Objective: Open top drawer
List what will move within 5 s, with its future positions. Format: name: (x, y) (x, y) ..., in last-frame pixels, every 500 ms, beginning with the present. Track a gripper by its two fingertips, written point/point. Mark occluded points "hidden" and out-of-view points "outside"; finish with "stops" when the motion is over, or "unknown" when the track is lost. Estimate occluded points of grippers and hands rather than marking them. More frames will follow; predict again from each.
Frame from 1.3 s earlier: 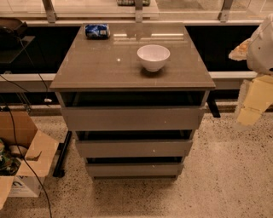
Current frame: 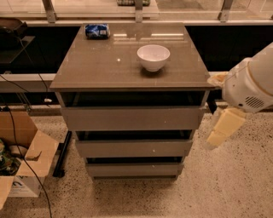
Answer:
gripper with yellow fingers: (208, 147)/(209, 80) (197, 153)/(198, 92) (182, 153)/(190, 98) (168, 148)/(181, 100) (159, 142)/(172, 100) (155, 137)/(167, 102) (155, 131)/(164, 105) (159, 123)/(163, 109) (160, 125)/(165, 108) (158, 134)/(167, 106) (160, 139)/(168, 107)

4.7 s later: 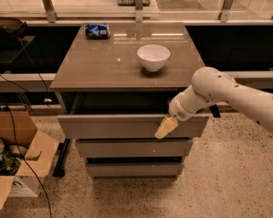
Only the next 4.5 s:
grey top drawer: (133, 118) (133, 118) (133, 119) (133, 123) (133, 126) (133, 128) (133, 130) (133, 133) (133, 135) (133, 137)
gripper with yellow fingers: (158, 137)/(168, 105) (161, 140)/(168, 109) (163, 143)/(169, 112) (165, 139)/(166, 123) (165, 141)/(166, 129) (165, 147)/(166, 133) (165, 153)/(167, 137) (157, 167)/(166, 139) (154, 184)/(172, 141) (154, 179)/(170, 146)

